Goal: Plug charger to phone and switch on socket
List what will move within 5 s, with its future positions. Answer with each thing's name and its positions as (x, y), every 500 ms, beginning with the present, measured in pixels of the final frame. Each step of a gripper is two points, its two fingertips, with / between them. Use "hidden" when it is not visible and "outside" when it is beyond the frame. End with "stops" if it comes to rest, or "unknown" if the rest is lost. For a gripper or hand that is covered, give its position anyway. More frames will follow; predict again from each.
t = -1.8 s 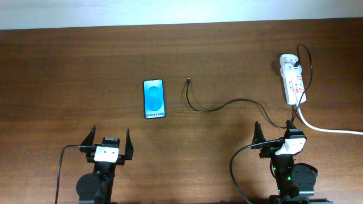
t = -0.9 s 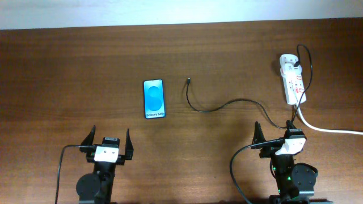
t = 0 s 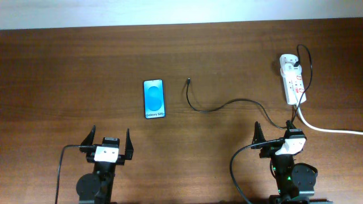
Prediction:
blue-screen smartphone: (154, 99) (154, 99) (154, 99) (154, 99) (154, 99) (154, 99) (155, 99) (155, 99) (156, 99) (157, 99) (158, 85)
robot's left gripper: (95, 127)/(127, 130) (95, 127)/(127, 130) (102, 117)/(134, 126) (119, 91)/(146, 106) (132, 68)/(157, 74) (138, 75)/(163, 75) (143, 97)/(167, 95) (144, 98)/(167, 98) (146, 102)/(167, 99) (147, 102)/(166, 99) (149, 86)/(168, 83)

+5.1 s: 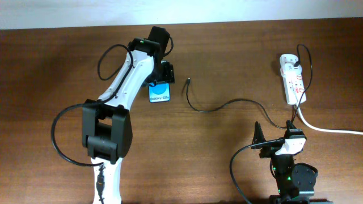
blue-screen smartphone: (159, 82) (162, 77) (168, 76) (176, 67) (176, 70) (177, 80) (179, 86) (182, 88) (187, 90) (224, 60) (224, 63)
robot's left gripper: (149, 84)/(169, 81) (156, 78)/(175, 71) (162, 82)/(177, 67) (176, 73)/(181, 50) (176, 81)/(180, 58) (177, 94)/(186, 75) (179, 96)/(188, 76) (180, 96)/(189, 77) (185, 85)/(185, 85) (200, 61)/(201, 59) (193, 55)/(195, 51)
robot's right gripper: (258, 122)/(287, 121) (258, 122)/(287, 121) (250, 119)/(277, 112) (230, 104)/(248, 102) (233, 104)/(249, 117) (205, 79)/(224, 83) (183, 84)/(192, 87) (184, 85)/(189, 87) (190, 87)/(190, 87) (232, 53)/(232, 53) (235, 64)/(235, 65)

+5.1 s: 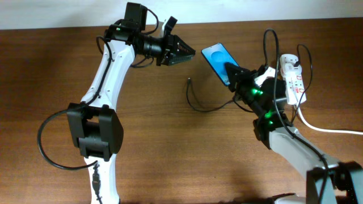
blue-screen smartphone: (222, 65) (213, 45) (207, 49) (199, 49) (193, 51) (173, 55) (153, 55) (144, 54) (144, 54) (144, 54) (165, 56)
robot's left gripper: (191, 56)/(194, 52) (191, 48)/(194, 43) (193, 44)/(197, 37) (195, 39)/(196, 36) (195, 38)/(196, 37) (184, 48)/(185, 47) (141, 39)/(141, 39) (141, 41)/(142, 41) (141, 41)/(142, 41) (141, 41)/(142, 41) (166, 44)/(167, 43)
robot's right gripper: (227, 65)/(227, 66) (218, 47)/(218, 47) (202, 52)/(202, 52) (200, 51)/(200, 52) (204, 49)/(202, 55) (218, 71)/(228, 80) (192, 68)/(204, 70) (184, 82)/(191, 84) (183, 84)/(189, 86) (192, 74)/(192, 74) (213, 86)/(214, 86)

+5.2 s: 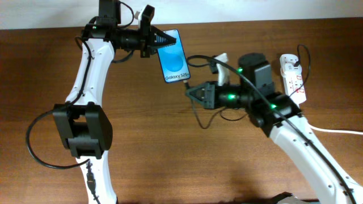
blue-screen smartphone: (173, 56) (171, 55) (167, 53) (167, 53) (167, 53) (168, 53) (167, 52) (167, 52) (167, 51) (170, 53) (168, 69)
black charger cable: (251, 105) (246, 106) (245, 105) (245, 105) (245, 105) (245, 105) (245, 105) (244, 105) (244, 104) (244, 107) (242, 111)
robot's left gripper: (175, 41)/(175, 41) (172, 39)/(172, 38) (168, 38)/(168, 37) (168, 38)/(168, 37) (170, 38)/(170, 37) (170, 38)/(170, 37) (170, 37)/(170, 37) (169, 37)/(169, 36) (169, 37)/(169, 36) (173, 38)/(173, 37) (167, 67)/(167, 66)
robot's right gripper: (187, 93)/(187, 93) (176, 92)/(176, 92) (175, 89)/(175, 89) (175, 90)/(175, 90) (176, 90)/(176, 90) (175, 89)/(176, 89) (175, 89)/(175, 89) (174, 88)/(174, 88) (174, 86)/(174, 86) (183, 81)/(185, 82) (209, 82)/(214, 84)

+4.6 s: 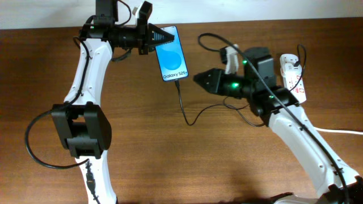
blue-screen smartphone: (171, 54) (167, 73) (163, 92) (163, 97) stops
black charger cable: (244, 108) (242, 111) (240, 114) stops
robot's left gripper: (173, 38)/(173, 38) (167, 75)/(168, 75) (167, 85)/(167, 84) (162, 87)/(169, 85) (153, 91)/(163, 89) (135, 60)/(147, 59) (122, 39)/(145, 38) (119, 46)/(149, 46) stops
robot's right gripper: (196, 78)/(199, 79) (210, 84)/(215, 85) (212, 86)/(217, 88) (212, 87)/(218, 89) (212, 87)/(218, 89) (212, 90)/(219, 91) (277, 71)/(289, 74) (334, 77)/(346, 87) (309, 76)/(321, 86) (301, 75)/(314, 84) (300, 77)/(313, 85)

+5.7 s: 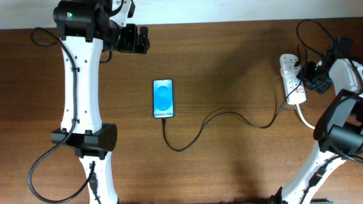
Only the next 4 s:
robot's left gripper: (119, 46)/(149, 46) (119, 45)/(148, 46) (119, 46)/(148, 46) (119, 45)/(148, 46) (118, 46)/(148, 46) (118, 46)/(148, 46) (118, 46)/(148, 46) (116, 43)/(147, 47) (106, 92)/(138, 102)
robot's right gripper: (298, 78)/(311, 87) (333, 67)/(347, 78) (280, 66)/(312, 69) (281, 64)/(317, 62) (258, 109)/(292, 101) (250, 126)/(279, 119) stops

